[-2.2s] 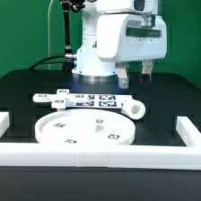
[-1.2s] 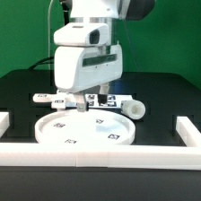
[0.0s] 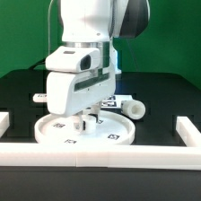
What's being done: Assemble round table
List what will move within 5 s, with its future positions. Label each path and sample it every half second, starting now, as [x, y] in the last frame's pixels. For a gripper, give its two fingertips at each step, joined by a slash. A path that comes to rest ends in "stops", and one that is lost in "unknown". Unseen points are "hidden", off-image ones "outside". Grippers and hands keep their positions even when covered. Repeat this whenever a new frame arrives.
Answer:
white round tabletop: [85, 130] [89, 131] [95, 133] [109, 134] [122, 134] [133, 134] stops
gripper: [80, 130]/[91, 123] [81, 130]/[91, 124] [89, 132]/[99, 126] [109, 133]/[117, 127] [123, 134]/[129, 127] [131, 134]/[136, 127] [128, 131]/[138, 122] [123, 97]/[136, 92] [129, 94]/[140, 89] [139, 96]/[152, 91] [142, 96]/[155, 90]

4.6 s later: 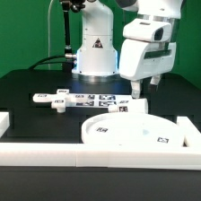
white cylindrical table leg: [130, 107] [130, 107] [130, 107] [130, 107] [130, 107] [129, 106] [127, 105] [126, 99] [125, 93] [127, 87] [130, 81]
gripper: [139, 97]/[151, 92] [140, 97]/[153, 90] [135, 95]/[148, 89] [136, 101]/[149, 93] [134, 108]/[148, 99] [134, 112]/[146, 103] [135, 110]/[144, 105] [135, 105]/[144, 100] [133, 93]/[143, 88] [133, 95]/[144, 90] [132, 83]/[144, 79]

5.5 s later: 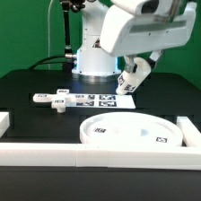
white round tabletop: [131, 134] [131, 134] [131, 134] [131, 134] [131, 134] [131, 134] [130, 133] [127, 133] [124, 133] [121, 133] [121, 133]
white cylindrical table leg: [134, 76] [132, 84] [128, 85] [129, 89] [133, 90] [137, 94] [136, 99] [133, 102] [130, 102] [127, 103] [124, 105]
gripper: [132, 73]/[146, 70] [129, 73]/[144, 70] [127, 68]/[144, 67] [121, 71]/[138, 72] [128, 75]/[146, 74] [133, 78]/[150, 77] [130, 84]/[147, 82] [127, 88]/[145, 86] [122, 87]/[140, 87] [121, 87]/[139, 87] [116, 87]/[144, 87]

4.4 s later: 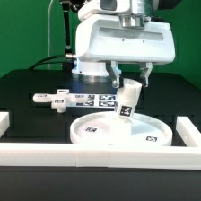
white round tabletop: [121, 133] [121, 133] [121, 133] [121, 133] [121, 133] [121, 133] [121, 133] [121, 133] [122, 133] [128, 134] [133, 134]
white cylindrical table leg: [128, 102] [125, 105] [123, 106] [123, 106] [123, 106] [123, 106] [123, 106] [122, 106] [123, 107] [128, 107] [133, 107]
gripper: [121, 87]/[139, 87] [116, 87]/[144, 87] [115, 86]/[144, 86] [109, 74]/[138, 75] [106, 83]/[137, 81] [113, 86]/[143, 82] [108, 93]/[137, 89] [108, 95]/[134, 92] [112, 95]/[131, 92] [115, 95]/[137, 94] [124, 94]/[144, 95]

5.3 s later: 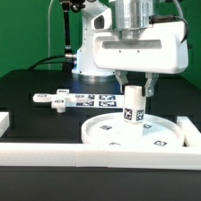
gripper: [128, 93]/[145, 95] [129, 93]/[139, 97] [131, 94]/[133, 99] [135, 93]/[136, 100] [128, 93]/[144, 99] [122, 96]/[150, 99] [119, 99]/[154, 98] [119, 102]/[152, 98] [121, 103]/[148, 97] [123, 104]/[141, 97] [135, 106]/[136, 98]

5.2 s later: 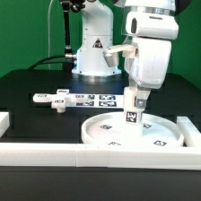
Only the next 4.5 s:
gripper: [139, 106]/[135, 98] [141, 108]/[129, 99] [141, 108]/[127, 100] [138, 107]/[129, 101] [134, 106]/[134, 101] [131, 105]/[139, 102] [125, 104]/[141, 102] [124, 103]/[145, 103] [124, 102]/[145, 104] [127, 102]/[144, 106]

